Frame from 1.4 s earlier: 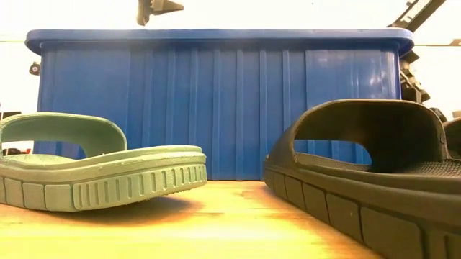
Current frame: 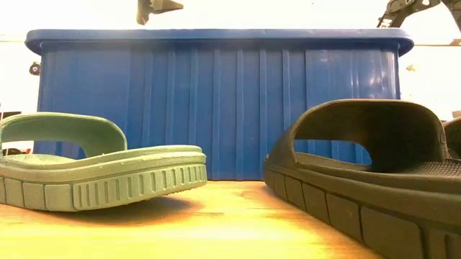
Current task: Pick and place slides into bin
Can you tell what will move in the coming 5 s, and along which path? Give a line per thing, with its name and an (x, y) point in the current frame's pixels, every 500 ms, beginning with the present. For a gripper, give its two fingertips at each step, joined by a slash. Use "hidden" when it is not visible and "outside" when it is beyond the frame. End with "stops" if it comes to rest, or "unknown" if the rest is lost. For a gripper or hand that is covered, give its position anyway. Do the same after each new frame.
black slide sandal: hidden hidden hidden (429, 128) (418, 112) (403, 92) (391, 67) (379, 39) (356, 16) (309, 9) (275, 3)
right gripper: outside outside outside (400, 126)/(411, 124) (396, 107)/(406, 105) (392, 84)/(401, 81) (384, 60)/(393, 57) (375, 35)/(383, 33) (374, 10)/(382, 9) outside outside

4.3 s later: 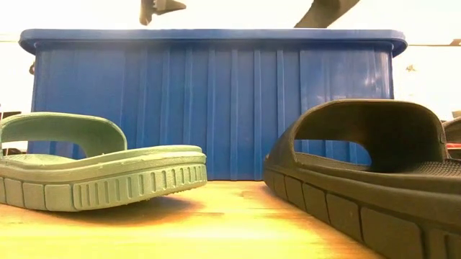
black slide sandal: (326, 12) (284, 3) (276, 8) (273, 9) (269, 13) (266, 15) (263, 13) (258, 11) (254, 8) (250, 7) (247, 6)
left gripper: (186, 7)/(183, 6) outside outside outside outside (263, 10)/(256, 3) (256, 13)/(251, 4) (249, 8)/(243, 2) (241, 4)/(236, 0) stops
right gripper: outside outside (279, 4)/(285, 0) (277, 4)/(282, 0) (274, 8)/(280, 3) (273, 11)/(279, 5) (272, 8)/(278, 3) (267, 5)/(273, 1) (262, 1)/(268, 0) outside outside

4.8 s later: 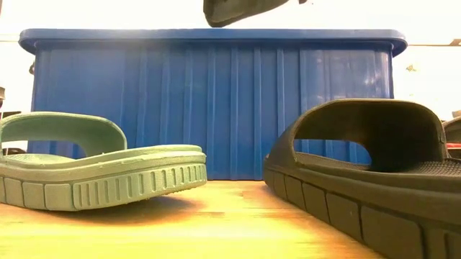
black slide sandal: (249, 6) (245, 5) (230, 9) (193, 11) (166, 16) hidden hidden hidden hidden hidden hidden
left gripper: (240, 6)/(235, 1) (237, 5)/(232, 1) (222, 6)/(218, 1) (195, 12)/(190, 7) (173, 19)/(167, 16) (164, 41)/(156, 39) (159, 70)/(152, 68) (156, 91)/(148, 89) (156, 94)/(145, 92) (163, 91)/(139, 89) (168, 72)/(137, 71)

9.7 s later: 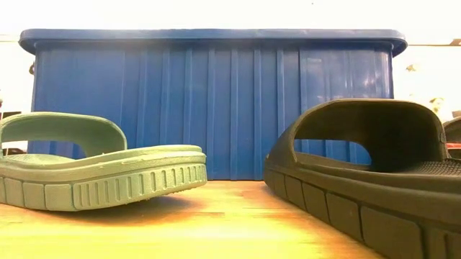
blue plastic bin: (213, 105) (213, 105) (213, 105) (213, 105) (213, 105) (213, 105) (226, 104) (242, 103) (258, 102) (262, 102) (264, 102)
left gripper: outside outside outside (62, 31)/(56, 29) (55, 49)/(50, 47) (49, 67)/(43, 65) (58, 72)/(53, 70) (72, 73)/(66, 71) (85, 75)/(79, 72) (63, 71)/(54, 66) (39, 70)/(27, 64)

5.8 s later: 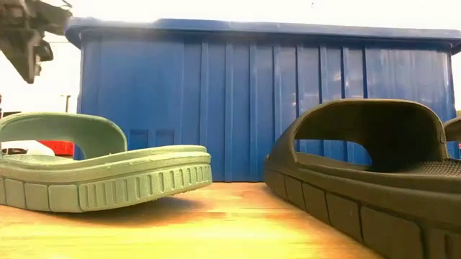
left gripper: (33, 83)/(27, 81) (14, 99)/(7, 97) (14, 107)/(8, 106) (17, 106)/(2, 103) (2, 91)/(0, 90) (4, 96)/(0, 95) outside outside outside (5, 147)/(0, 148) (4, 134)/(0, 136)

